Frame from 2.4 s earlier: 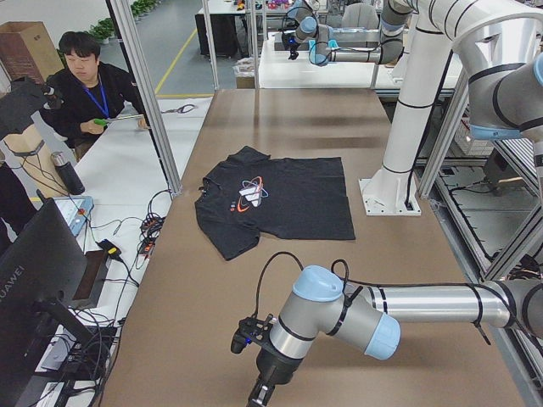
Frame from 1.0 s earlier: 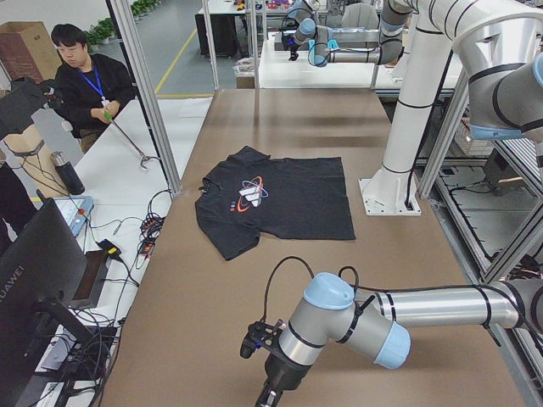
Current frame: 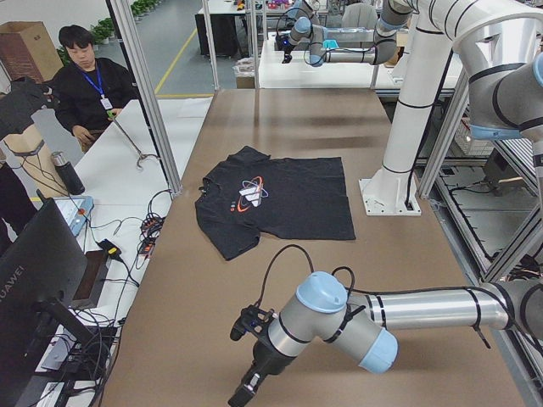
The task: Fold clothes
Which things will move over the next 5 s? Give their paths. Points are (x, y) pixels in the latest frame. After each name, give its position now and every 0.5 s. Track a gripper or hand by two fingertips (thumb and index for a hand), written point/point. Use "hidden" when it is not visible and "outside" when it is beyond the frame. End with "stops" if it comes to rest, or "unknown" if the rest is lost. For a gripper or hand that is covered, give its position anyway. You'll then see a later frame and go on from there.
left gripper: (234, 405)/(229, 403) (229, 357)/(224, 353) (224, 307)/(219, 303) (219, 257)/(214, 253) (220, 257)/(216, 253) (223, 262)/(218, 258) (222, 259)/(220, 256) (225, 248)/(224, 247) (235, 220)/(233, 218) (245, 191)/(243, 190) (244, 192)/(242, 190)
right gripper: (283, 63)/(288, 64) (275, 83)/(280, 84) (268, 104)/(272, 105) (261, 124)/(265, 125) (261, 128)/(265, 128) (262, 129)/(266, 130) (262, 131)/(266, 131) (262, 131)/(266, 131) (262, 131)/(266, 131) (262, 131)/(266, 131) (258, 134)/(262, 135)

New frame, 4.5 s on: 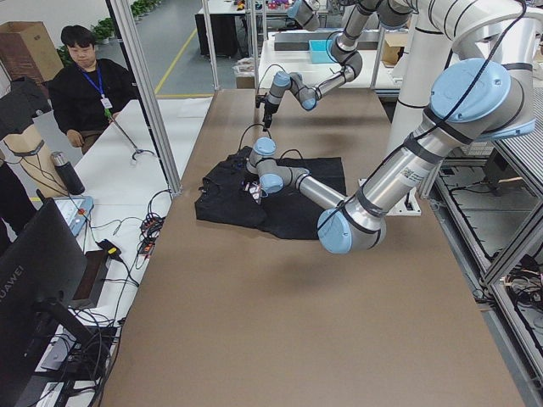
left gripper: (245, 190)/(243, 188) (244, 192)/(242, 190) (243, 194)/(241, 191) (242, 196)/(240, 192) (243, 196)/(239, 192) (243, 196)/(240, 192) (243, 196)/(240, 192) (243, 196)/(240, 192) (243, 196)/(240, 192) (242, 198)/(239, 193) (239, 202)/(236, 197)
right gripper: (262, 131)/(266, 131) (258, 134)/(262, 135) (254, 138)/(258, 139) (250, 142)/(254, 143) (245, 146)/(248, 148) (244, 147)/(248, 148) (244, 148)/(247, 148) (245, 147)/(247, 148) (246, 147)/(247, 148) (244, 146)/(245, 147) (238, 146)/(240, 147)
hand on the right: (111, 114)/(109, 120) (111, 114)/(109, 120) (111, 113)/(109, 119) (111, 113)/(109, 119) (109, 114)/(107, 120) (108, 115)/(106, 120) (108, 115)/(105, 120) (105, 107)/(102, 111) (98, 82)/(93, 81) (93, 67)/(89, 62) (93, 66)/(90, 59)

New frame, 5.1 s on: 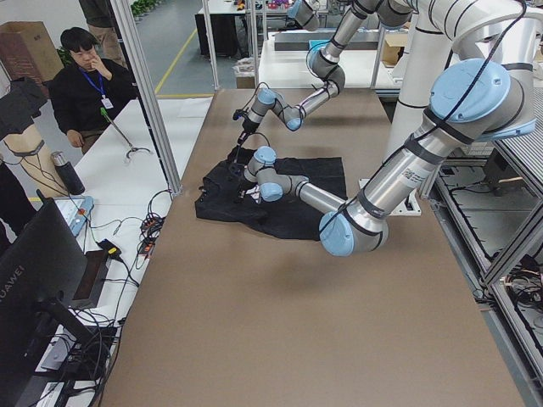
left gripper: (238, 203)/(235, 198) (239, 202)/(235, 198) (239, 201)/(236, 197) (240, 201)/(236, 196) (243, 199)/(239, 194) (280, 207)/(275, 203) (318, 216)/(313, 213) (340, 229)/(335, 225) (357, 242)/(352, 238) stops
right gripper: (237, 146)/(238, 147) (240, 153)/(242, 154) (244, 160)/(246, 161) (248, 165)/(250, 166) (253, 160)/(256, 162) (280, 159)/(284, 160) (309, 157)/(313, 159) (321, 156)/(324, 158) (328, 155)/(332, 157) stops
hand on the right: (92, 66)/(91, 58) (92, 66)/(90, 58) (92, 67)/(89, 58) (93, 71)/(90, 64) (104, 99)/(99, 102) (107, 102)/(102, 106) (109, 105)/(105, 108) (111, 106)/(107, 110) stops

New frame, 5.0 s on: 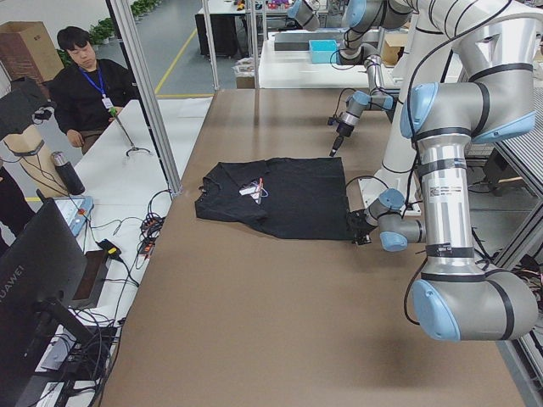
left gripper: (358, 245)/(353, 241) (357, 243)/(353, 239) (357, 240)/(354, 238) (356, 238)/(355, 236) (356, 237)/(355, 236) (356, 236)/(354, 235) (356, 235)/(354, 233) (354, 230)/(353, 229) (344, 218)/(342, 216) (328, 202)/(325, 201) (339, 191)/(336, 189)
right gripper: (329, 155)/(333, 157) (331, 156)/(334, 157) (333, 156)/(336, 158) (335, 157)/(338, 159) (339, 158)/(342, 159) (340, 157)/(342, 158) (340, 156)/(342, 157) (340, 155)/(342, 155) (332, 148)/(334, 149) (319, 140)/(320, 141) (330, 139)/(332, 140)

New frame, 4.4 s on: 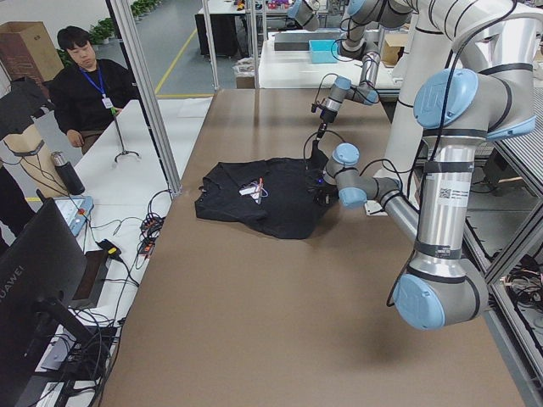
black printed T-shirt: (270, 192) (273, 188) (276, 183) (279, 184) (282, 189) (285, 194) (283, 197) (278, 198) (275, 199) (274, 202) (272, 203)
left gripper: (326, 204)/(323, 203) (337, 193)/(334, 191) (348, 182)/(345, 180) (341, 180)/(339, 178) (324, 183)/(321, 182) (306, 187)/(304, 186) (285, 193)/(283, 191) (262, 200)/(259, 198) (243, 210)/(240, 208) (237, 224)/(231, 222) (245, 231)/(240, 228)
right gripper: (316, 140)/(318, 141) (327, 139)/(330, 140) (339, 138)/(341, 139) (334, 138)/(337, 139) (320, 137)/(323, 138) (306, 136)/(309, 137) (293, 137)/(295, 138) (281, 139)/(283, 140) (271, 143)/(273, 144) (266, 151)/(270, 152) (266, 152)/(271, 153)

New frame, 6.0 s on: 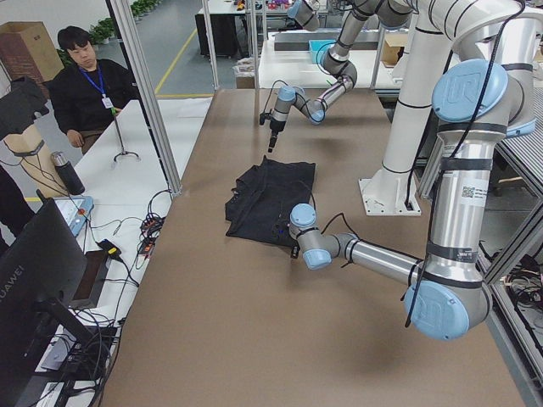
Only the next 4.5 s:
black printed T-shirt: (272, 203) (272, 203) (269, 204) (264, 204) (259, 204) (254, 203) (249, 202) (244, 203) stops
left gripper: (295, 259)/(291, 256) (297, 257)/(293, 255) (287, 256)/(284, 254) (267, 255)/(264, 253) (248, 254)/(245, 252) (227, 243)/(224, 241) (205, 233)/(203, 230) (189, 230)/(186, 226) (187, 237)/(183, 232) (191, 235)/(187, 231)
right gripper: (268, 152)/(271, 153) (268, 152)/(271, 153) (268, 153)/(272, 153) (269, 153)/(273, 153) (269, 153)/(273, 153) (269, 153)/(273, 154) (269, 153)/(273, 154) (269, 155)/(273, 156) (270, 159)/(273, 161) (269, 165)/(272, 166)

